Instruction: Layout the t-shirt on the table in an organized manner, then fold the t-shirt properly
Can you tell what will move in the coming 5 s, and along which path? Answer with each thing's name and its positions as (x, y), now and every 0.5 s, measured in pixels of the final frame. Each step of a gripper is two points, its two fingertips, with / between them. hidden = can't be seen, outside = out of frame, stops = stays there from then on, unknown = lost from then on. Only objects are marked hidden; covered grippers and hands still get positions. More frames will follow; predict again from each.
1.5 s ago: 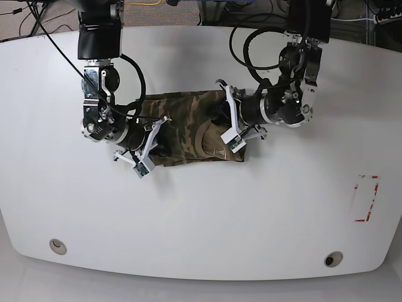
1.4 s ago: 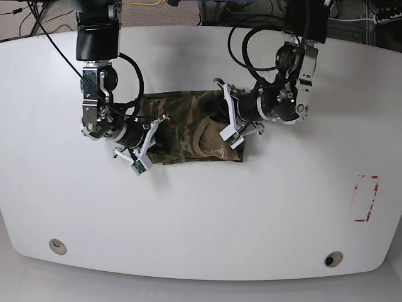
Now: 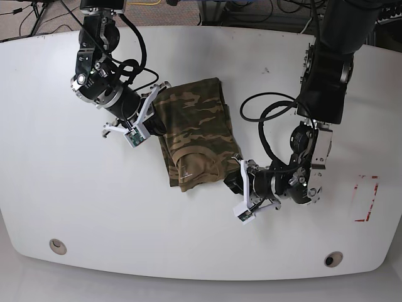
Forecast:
camouflage t-shirt: (196, 133) (201, 133) (205, 133) (210, 131) (210, 131) (218, 133) (242, 134) (319, 125) (377, 120) (378, 118) (379, 116)
robot's left gripper: (230, 188)/(226, 184) (219, 160)/(216, 155) (232, 147)/(229, 142) (238, 148)/(234, 142) (209, 162)/(203, 157) (193, 133)/(188, 129) (229, 132)/(224, 129) (302, 125)/(297, 120) (363, 119)/(358, 115) (383, 114)/(378, 110) (393, 137)/(388, 132)
robot's right gripper: (162, 135)/(161, 135) (158, 136)/(157, 137) (174, 124)/(173, 124) (175, 123)/(174, 123) (147, 140)/(146, 141) (133, 141)/(132, 141) (132, 138)/(132, 138) stops

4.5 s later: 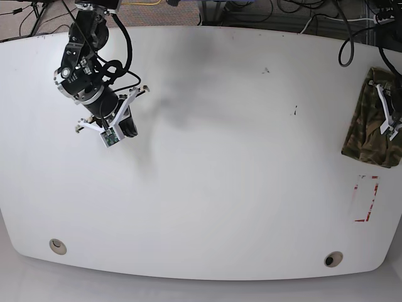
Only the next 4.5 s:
robot's left gripper: (383, 114)/(378, 110) (393, 137)/(388, 132) (355, 162)/(348, 158) (312, 150)/(304, 147) (286, 70)/(278, 67) (295, 4)/(288, 1) outside outside outside outside
robot's right gripper: (134, 136)/(133, 136) (133, 137)/(132, 137) (126, 154)/(125, 154) (125, 146)/(124, 146) (131, 85)/(130, 85) (137, 19)/(137, 19) outside outside outside outside

